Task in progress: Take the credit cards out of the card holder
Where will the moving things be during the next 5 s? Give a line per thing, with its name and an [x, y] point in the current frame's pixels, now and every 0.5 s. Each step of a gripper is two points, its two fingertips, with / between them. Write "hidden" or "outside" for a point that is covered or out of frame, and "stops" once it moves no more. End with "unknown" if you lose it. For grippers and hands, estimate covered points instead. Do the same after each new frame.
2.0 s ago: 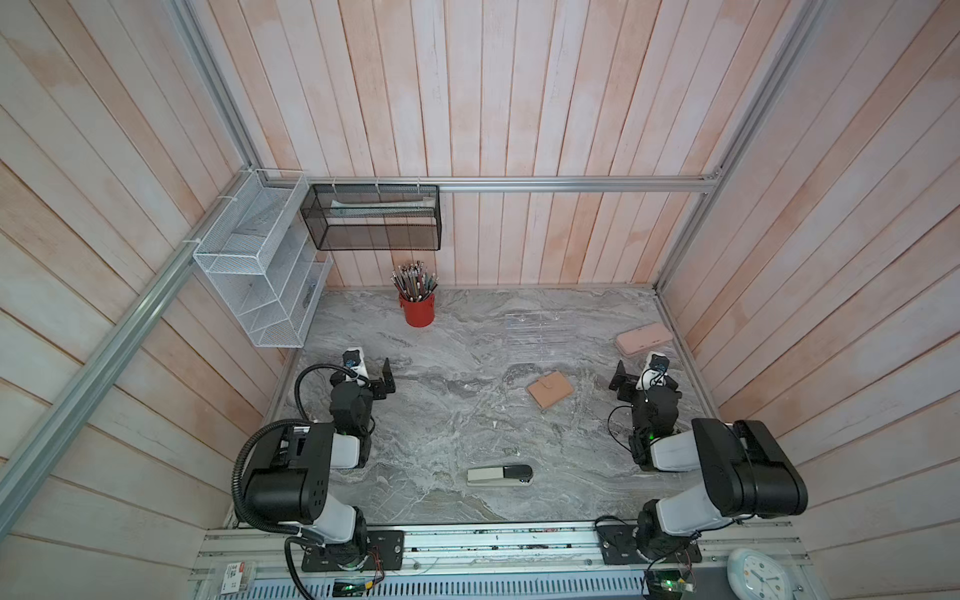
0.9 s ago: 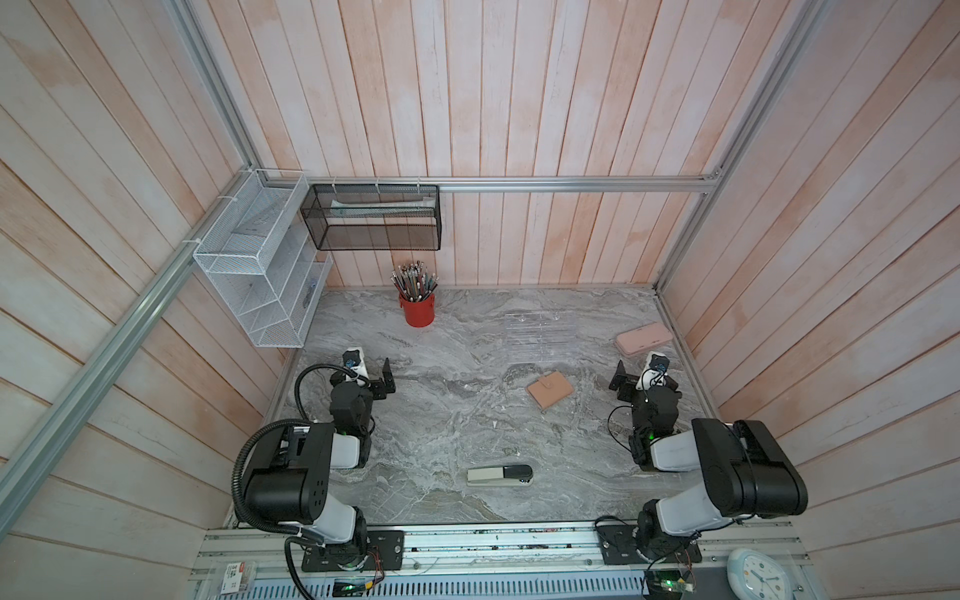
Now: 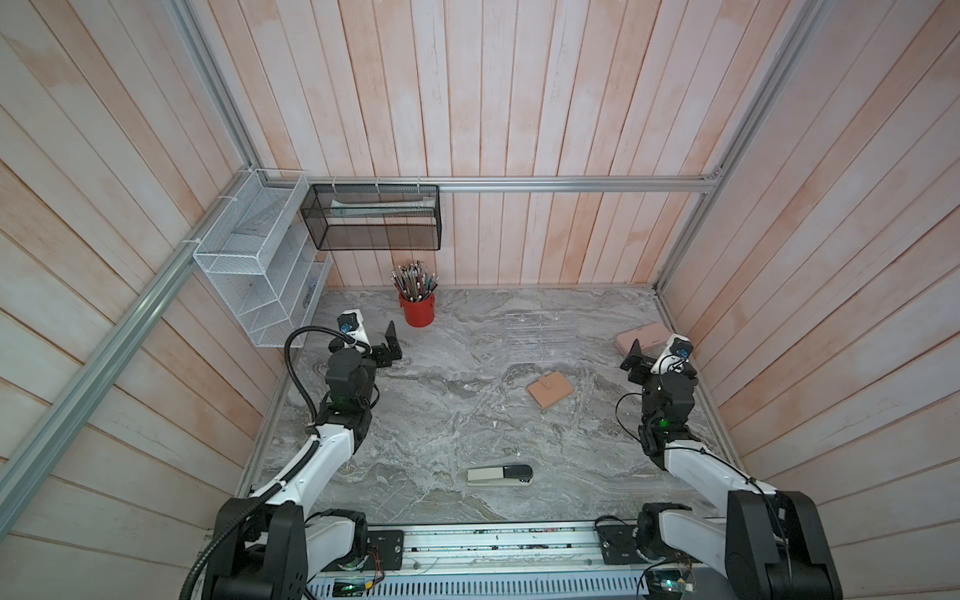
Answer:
robot's left gripper: [353, 328]/[392, 324] [417, 324]/[452, 327] [454, 307]/[483, 308] [465, 310]/[491, 309] [465, 314]/[491, 313] [462, 317]/[489, 316] [458, 320]/[485, 319] [450, 326]/[477, 324] [446, 322]/[474, 320] [463, 349]/[490, 350] [475, 371]/[501, 372]
robot's right gripper: [637, 341]/[676, 354] [613, 310]/[646, 320] [578, 294]/[600, 305] [565, 296]/[581, 308] [552, 305]/[567, 315] [542, 316]/[558, 326] [530, 316]/[546, 326] [518, 319]/[534, 330] [533, 305]/[555, 314] [553, 356]/[582, 364] [548, 384]/[577, 391]

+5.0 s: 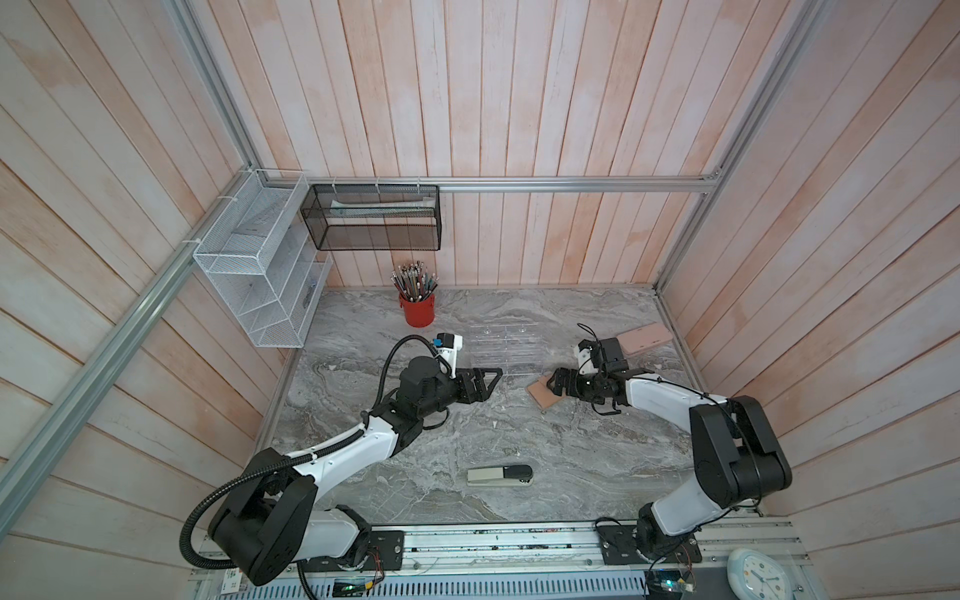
tan leather card holder: [550, 390] [548, 390] [535, 390] [518, 390] stops
robot's left gripper: [475, 371]/[501, 372] [476, 374]/[502, 374] [475, 378]/[501, 377] [461, 376]/[487, 371] [464, 383]/[487, 374] [488, 378]/[502, 358] [506, 382]/[517, 356] [503, 390]/[511, 362] stops
robot's right gripper: [548, 384]/[577, 391] [543, 381]/[570, 386] [534, 387]/[558, 391] [506, 406]/[528, 411] [504, 394]/[529, 396] [524, 393]/[550, 391] [520, 386]/[545, 385] [513, 388]/[536, 386] [513, 390]/[534, 388] stops

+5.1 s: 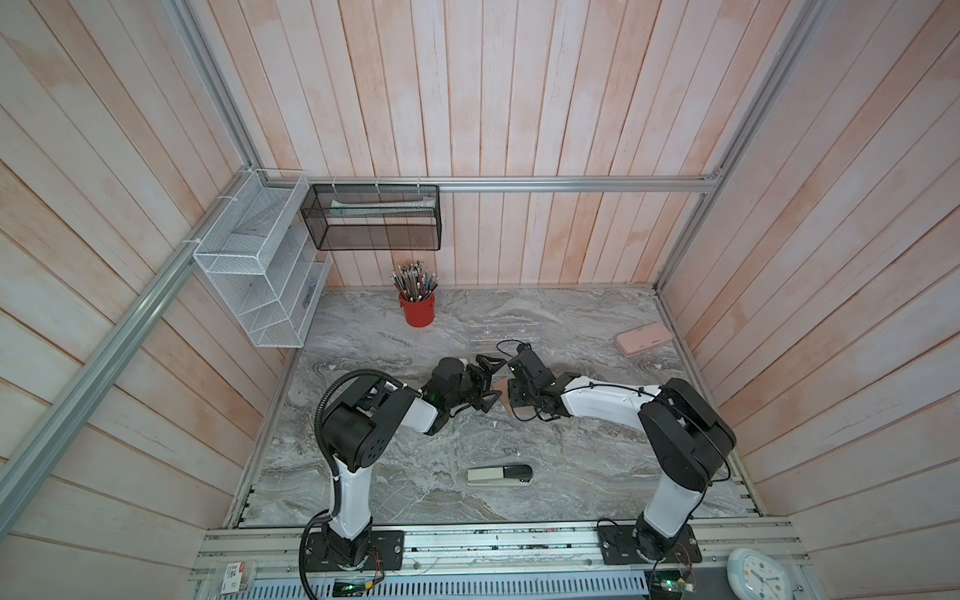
robot's right gripper: [510, 390]/[527, 388] [513, 390]/[525, 390] [512, 392]/[525, 390] [511, 390]/[522, 389] [513, 390]/[520, 389] [516, 388]/[516, 388] [516, 388]/[516, 388] [517, 388]/[517, 388] [530, 382]/[531, 382] [557, 388]/[558, 389] [545, 384]/[560, 385]

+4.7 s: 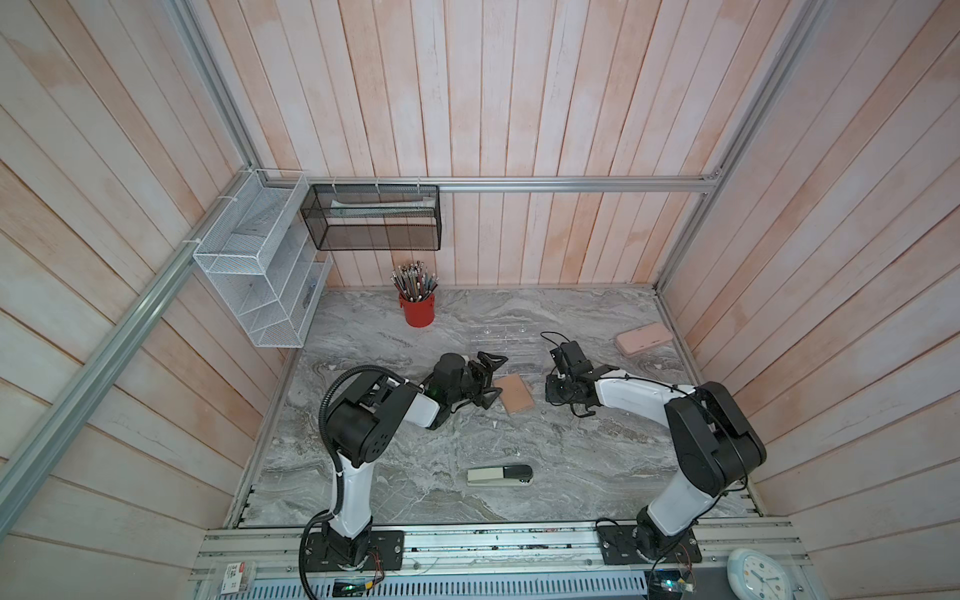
tan leather card holder: [514, 394] [514, 394] [513, 394] [512, 394] [508, 394] [504, 396] [480, 400] [478, 400] stops
robot's left gripper: [500, 388]/[506, 359] [497, 387]/[507, 359] [486, 382]/[496, 354] [482, 387]/[493, 361] [473, 390]/[484, 363] [453, 377]/[461, 349] [445, 378]/[451, 350] [433, 382]/[438, 353] [426, 381]/[428, 351] stops
robot's right gripper: [555, 391]/[556, 391] [535, 386]/[558, 388] [517, 397]/[538, 400] [510, 393]/[529, 396] [496, 391]/[514, 393] [472, 395]/[490, 396] [456, 394]/[474, 392] [446, 384]/[465, 383] [443, 385]/[461, 384] [439, 382]/[456, 382] [432, 396]/[449, 396]

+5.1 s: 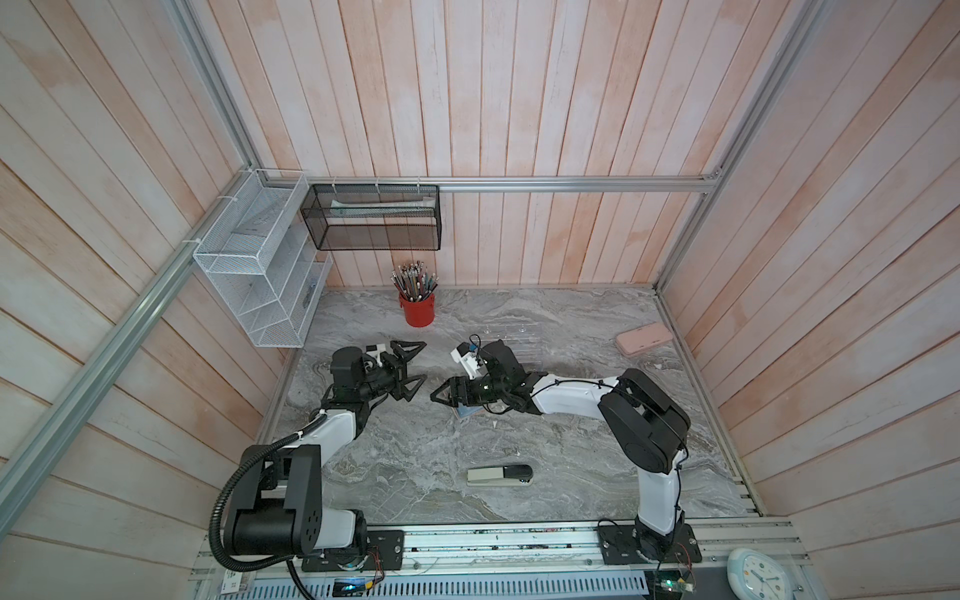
tan leather card holder: [471, 399] [469, 399] hidden [463, 400] [459, 400] stops
robot's left gripper: [426, 375]/[425, 344] [426, 378]/[427, 347] [423, 392]/[432, 362] [431, 402]/[443, 380] [431, 402]/[441, 389] [432, 401]/[436, 397] [433, 386]/[433, 385] [442, 389]/[443, 389] stops
robot's right gripper: [431, 398]/[447, 398] [429, 406]/[445, 405] [431, 408]/[446, 406] [432, 410]/[448, 408] [433, 409]/[449, 407] [447, 402]/[462, 400] [461, 406]/[476, 406] [465, 396]/[480, 397] stops

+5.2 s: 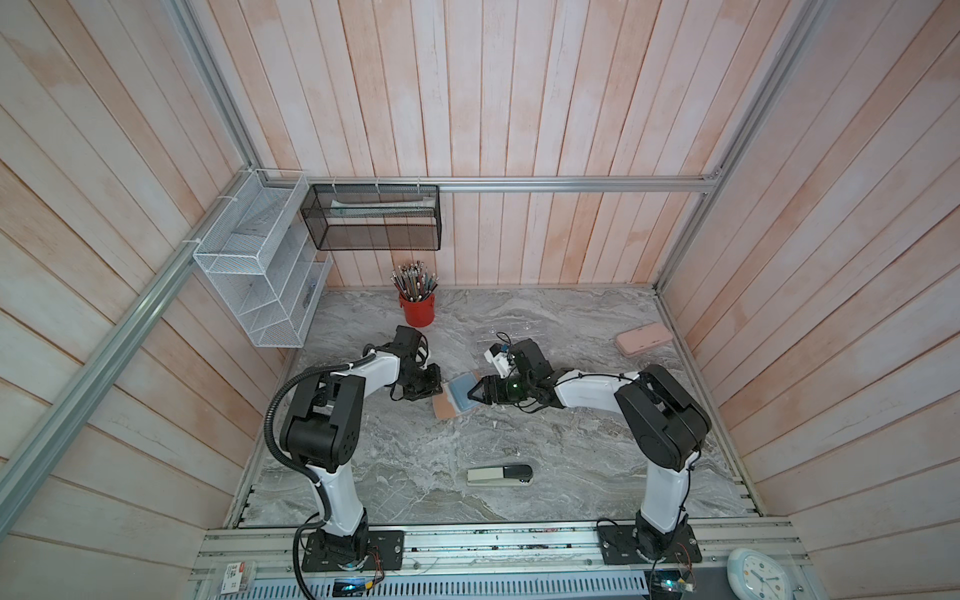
robot's right gripper: [468, 396]/[482, 396] [466, 396]/[479, 396] [466, 398]/[480, 398] [467, 398]/[481, 398] [469, 397]/[483, 398] [465, 400]/[479, 399] [460, 396]/[472, 395] [442, 396]/[452, 395] [446, 400]/[457, 399] [453, 397]/[470, 393] [451, 392]/[473, 386]

